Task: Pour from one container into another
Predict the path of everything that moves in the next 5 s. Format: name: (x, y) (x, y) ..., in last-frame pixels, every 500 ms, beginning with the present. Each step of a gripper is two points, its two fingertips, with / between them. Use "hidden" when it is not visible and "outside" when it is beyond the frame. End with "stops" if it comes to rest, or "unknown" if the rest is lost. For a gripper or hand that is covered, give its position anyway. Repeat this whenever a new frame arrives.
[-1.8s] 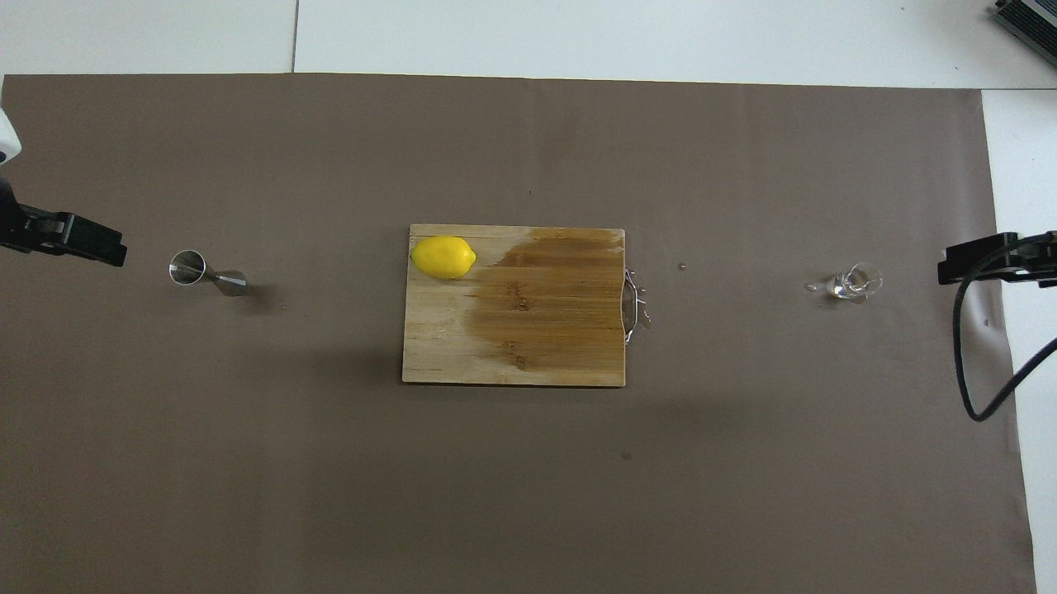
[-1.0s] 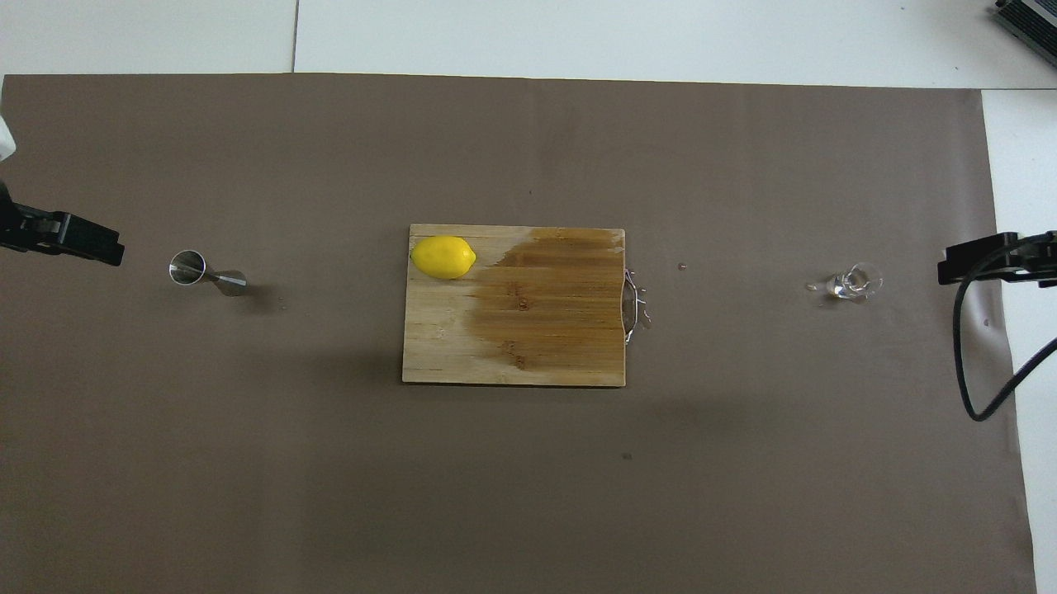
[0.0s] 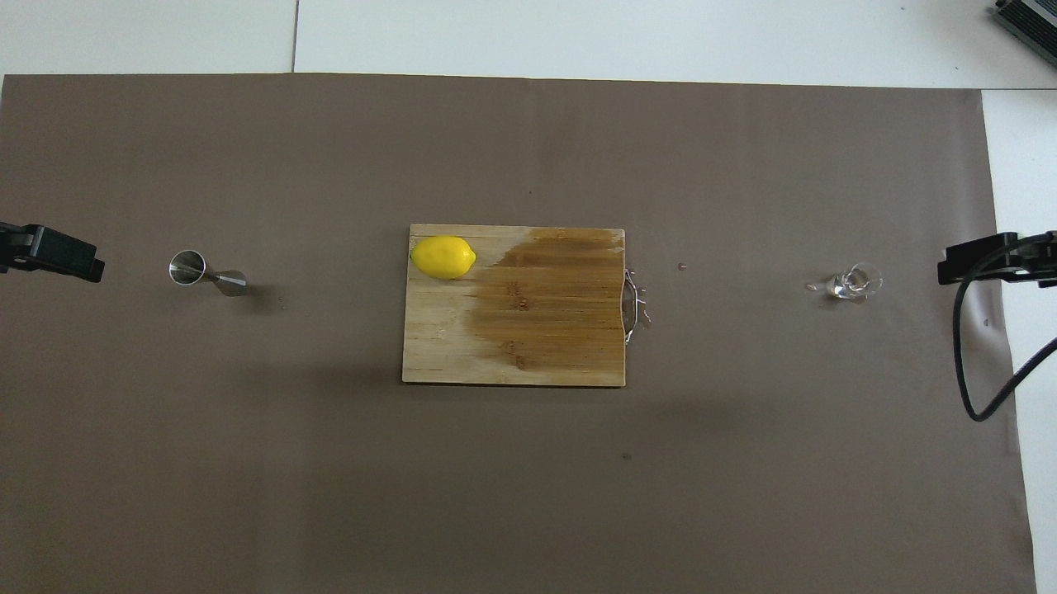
robot's left gripper: (90, 270)/(2, 263) (107, 280)/(41, 317) (119, 245)/(79, 330) (143, 212)/(111, 302) (145, 201)/(122, 286) (146, 204)/(128, 280) (153, 202)/(137, 276) (168, 217)/(156, 283) (164, 230)/(157, 292) (168, 233)/(163, 295) (178, 234)/(171, 295)

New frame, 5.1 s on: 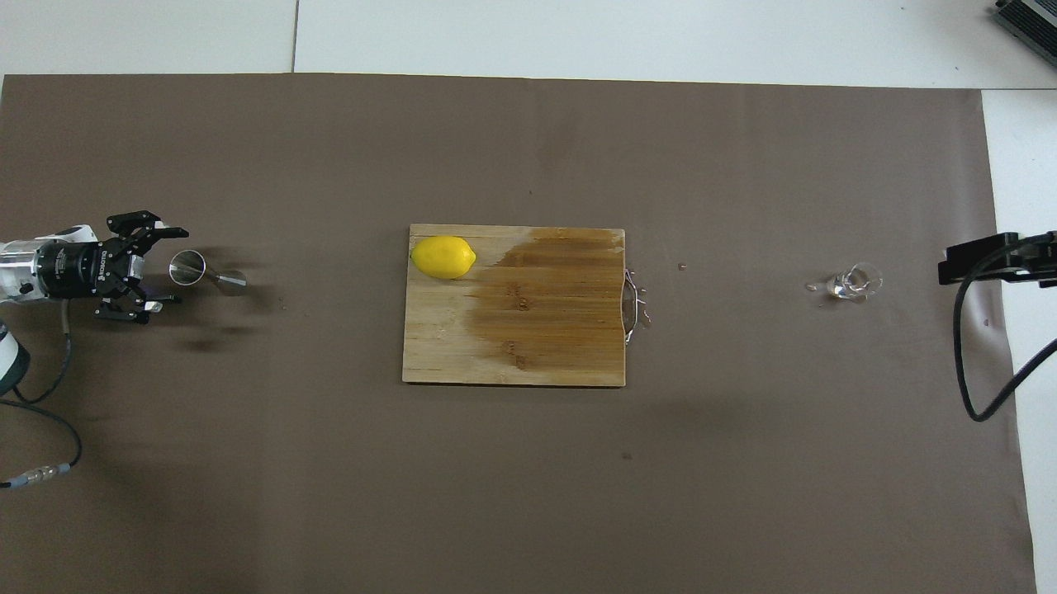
steel jigger: (206, 274) (206, 274) (206, 274) (206, 274) (206, 274) (206, 274) (206, 274) (208, 270) (226, 259) (267, 247) (337, 239)
robot's left gripper: (181, 234)/(174, 295) (191, 233)/(184, 295) (197, 233)/(190, 296) (200, 239)/(193, 300) (202, 241)/(194, 301) (205, 248)/(199, 293) (207, 253)/(202, 287) (207, 250)/(203, 283) (226, 240)/(220, 275) (273, 229)/(263, 264) (349, 223)/(337, 258)

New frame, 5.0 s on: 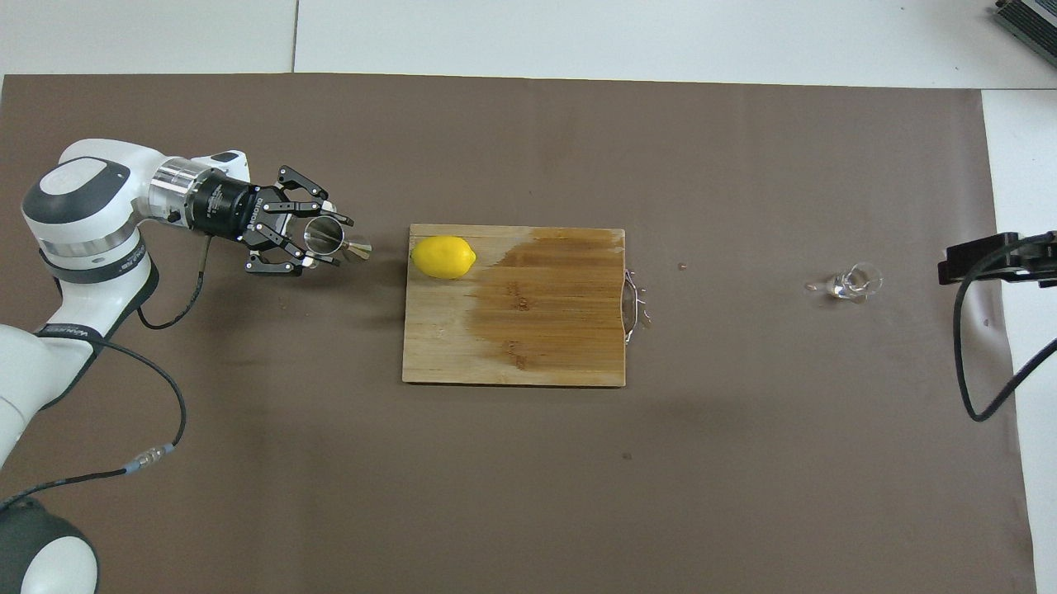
steel jigger: (335, 239) (406, 236) (453, 240) (494, 248) (531, 262) (549, 276) (561, 283) (577, 286) (586, 291) (594, 297) (600, 298)
robot's left gripper: (346, 223)/(334, 259) (423, 219)/(410, 255) (481, 219)/(470, 257) (518, 229)/(508, 266) (557, 249)/(548, 285) (561, 259)/(552, 294) (580, 268)/(572, 303) (600, 269)/(592, 304) (605, 272)/(597, 307) (612, 279)/(605, 313) (618, 281)/(611, 315)

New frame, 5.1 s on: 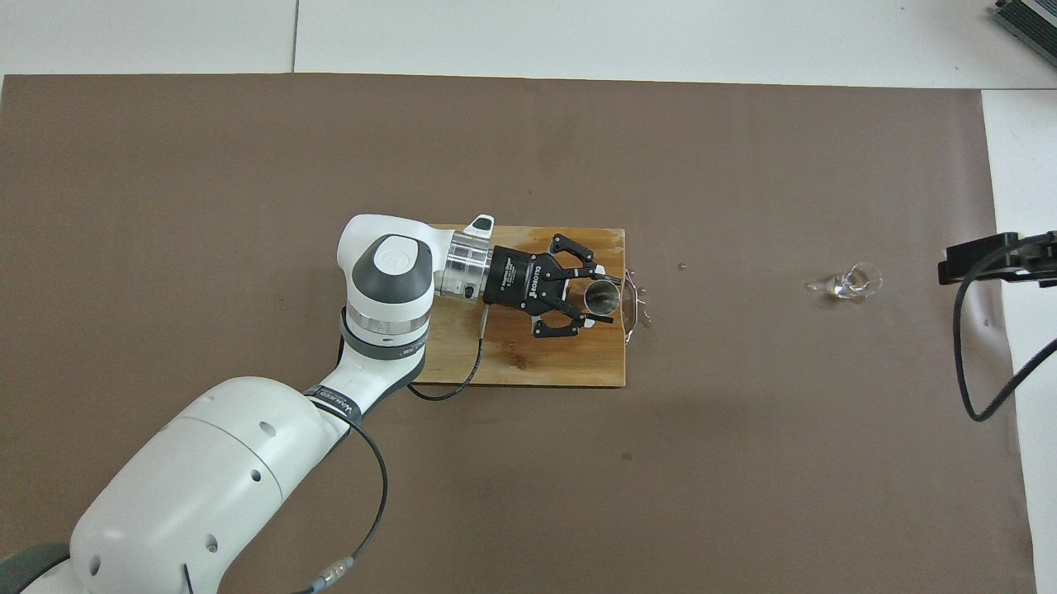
robot's left gripper: (618, 281)/(612, 315) (619, 280)/(611, 316) (612, 267)/(601, 327) (612, 257)/(602, 320) (602, 219)/(596, 285) (510, 150)/(507, 223) (376, 168)/(363, 238) (270, 221)/(230, 276) (182, 226)/(114, 247) (144, 211)/(65, 207) (147, 203)/(63, 192)
robot's right gripper: (1042, 275)/(948, 273) (1042, 275)/(948, 273) (1042, 275)/(948, 273) (1042, 275)/(948, 273) (1042, 275)/(948, 273) (1042, 275)/(948, 273) (1051, 270)/(958, 280) (1037, 240)/(978, 277) (975, 227)/(949, 279) (919, 244)/(910, 300) (884, 254)/(881, 309)

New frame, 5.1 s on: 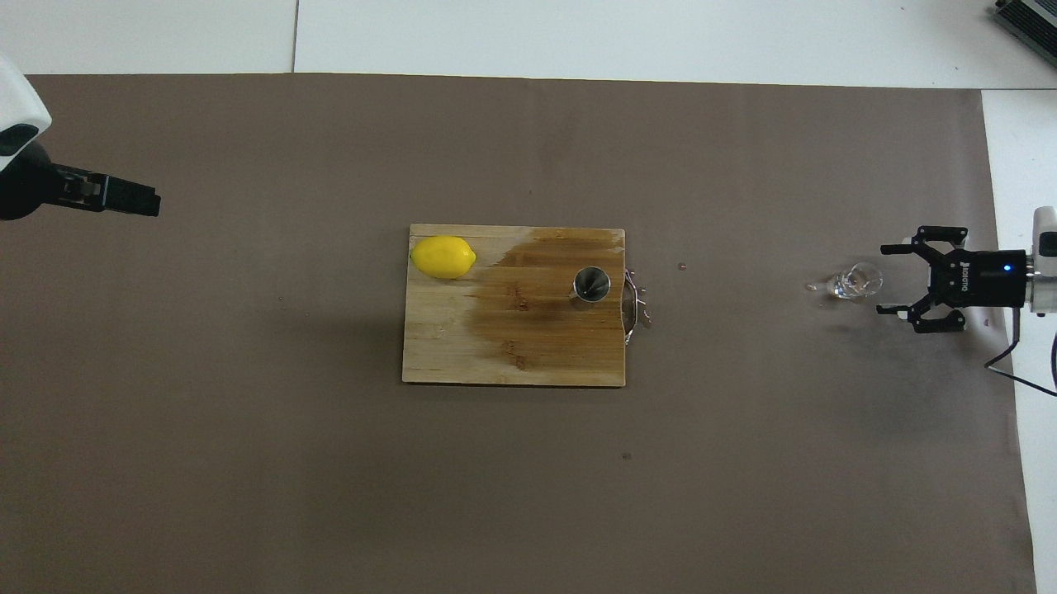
small clear glass: (856, 284) (856, 284) (856, 279) (855, 274) (849, 260) (823, 226) (760, 222) (699, 235) (662, 260) (640, 279) (623, 290)
robot's left gripper: (148, 203)/(64, 191) (168, 214)/(83, 206) (155, 232)/(70, 234) (165, 235)/(79, 238) (157, 235)/(70, 237) (137, 236)/(50, 240) (139, 243)/(52, 248) (138, 258)/(52, 262) stops
robot's right gripper: (881, 251)/(878, 306) (859, 246)/(854, 299) (853, 246)/(849, 293) (849, 252)/(845, 286) (837, 245)/(835, 273) (814, 208)/(811, 240) (746, 199)/(742, 233) (693, 224)/(687, 258) (658, 250)/(650, 284) (644, 267)/(635, 301) (631, 283)/(619, 316)

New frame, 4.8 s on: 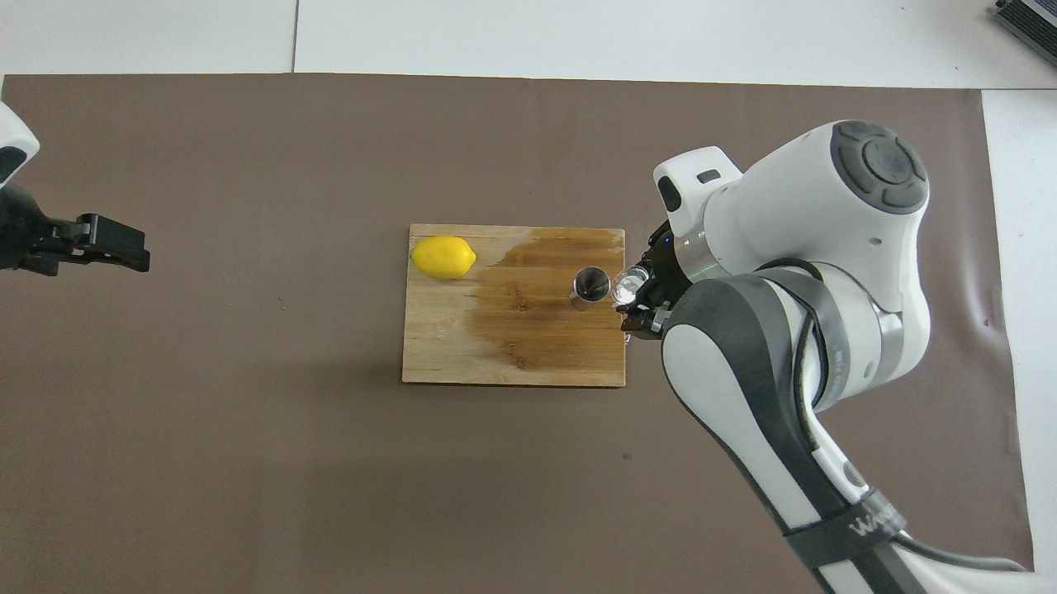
small clear glass: (631, 287) (615, 294) (608, 289) (606, 286) (607, 285) (603, 285) hidden hidden hidden hidden hidden
robot's right gripper: (635, 275)/(625, 309) (627, 284)/(614, 316) (622, 275)/(608, 307) (621, 271)/(605, 301) (630, 271)/(614, 301) (618, 267)/(601, 298) stops

